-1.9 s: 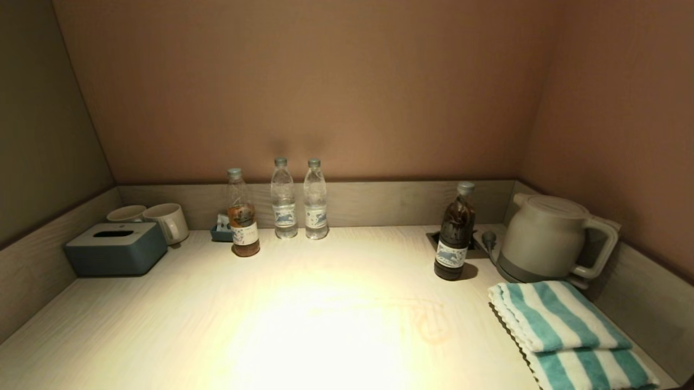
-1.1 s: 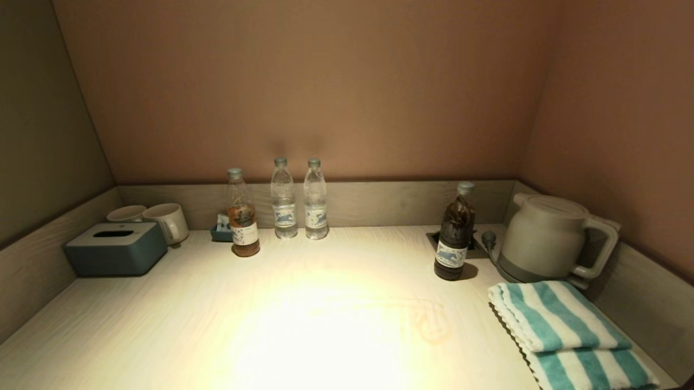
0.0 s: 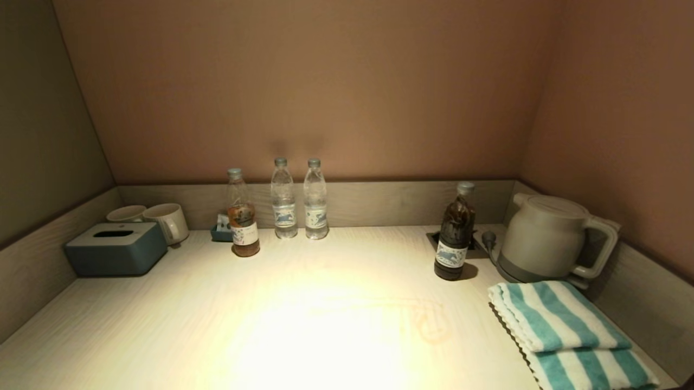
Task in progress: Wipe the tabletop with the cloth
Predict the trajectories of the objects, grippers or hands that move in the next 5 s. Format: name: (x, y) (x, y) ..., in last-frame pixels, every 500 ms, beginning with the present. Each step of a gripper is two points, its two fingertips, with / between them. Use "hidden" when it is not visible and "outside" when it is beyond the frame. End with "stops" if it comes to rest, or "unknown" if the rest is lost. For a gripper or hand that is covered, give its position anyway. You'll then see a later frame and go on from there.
robot's right gripper: outside (627, 339)/(627, 339) (539, 285)/(539, 285) (549, 289)/(550, 289) (543, 301)/(581, 304) (557, 307)/(613, 316) (558, 308)/(620, 327) (556, 321)/(620, 344) (553, 330)/(618, 357) (553, 333)/(609, 356) (576, 350)/(581, 353)

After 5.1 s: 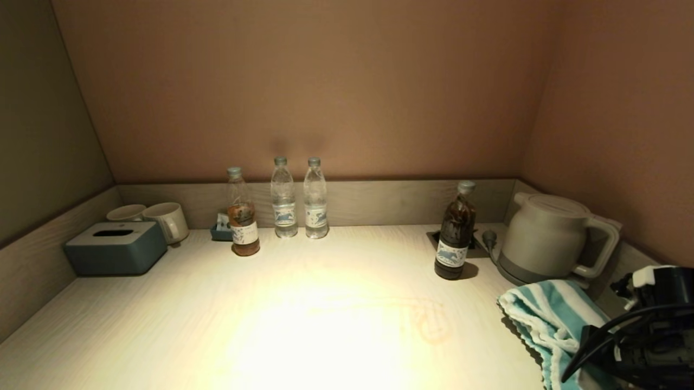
teal and white striped cloth: (568, 335) (560, 309) (525, 270) (477, 267) (447, 282) (447, 303) (441, 307) (424, 302) (392, 299) (355, 297) (324, 301)
robot's right gripper: (578, 350)/(579, 350) (576, 307)/(576, 307) (540, 262)/(540, 262) (486, 262)/(486, 262) (457, 274)/(458, 274) (460, 302)/(461, 302) (455, 321)/(455, 321) (436, 315)/(436, 315) (405, 308)/(405, 308) (366, 299)/(366, 299) (332, 302)/(332, 302)

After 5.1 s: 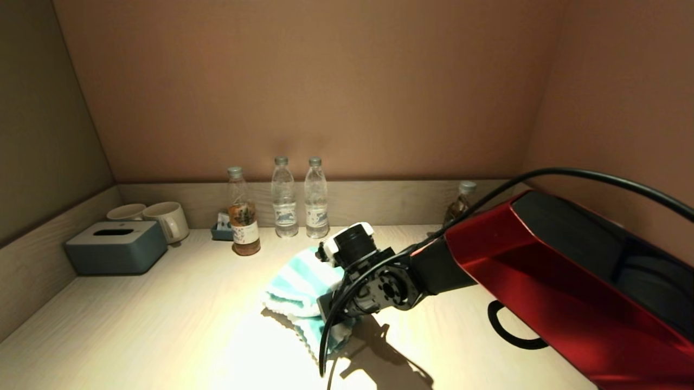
teal and white striped cloth: (316, 302) (327, 314) (385, 311) (412, 293) (388, 273) (328, 290) (335, 317) (400, 320) (470, 318) (531, 312) (599, 312)
robot's right gripper: (327, 307)/(327, 307) (335, 325)/(335, 325) (421, 321)/(421, 321) (438, 294)/(438, 294) (403, 274)/(403, 274) (338, 296)/(338, 296) (351, 323)/(352, 322) (432, 322)/(432, 322) (493, 317)/(493, 317) (567, 294)/(568, 294) (617, 314)/(617, 314)

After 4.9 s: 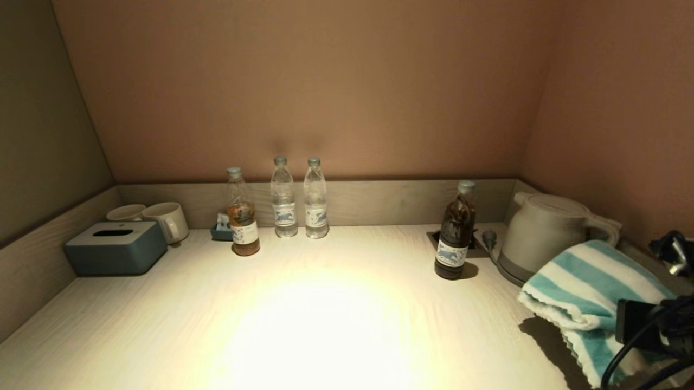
teal and white striped cloth: (600, 309) (592, 330) (590, 330) (590, 335) (593, 340) stops
robot's right gripper: (619, 309)/(620, 309) (604, 337)/(604, 337) (605, 333)/(606, 334) (589, 327)/(626, 340) (599, 304)/(664, 322) (629, 300)/outside outside outside outside stops

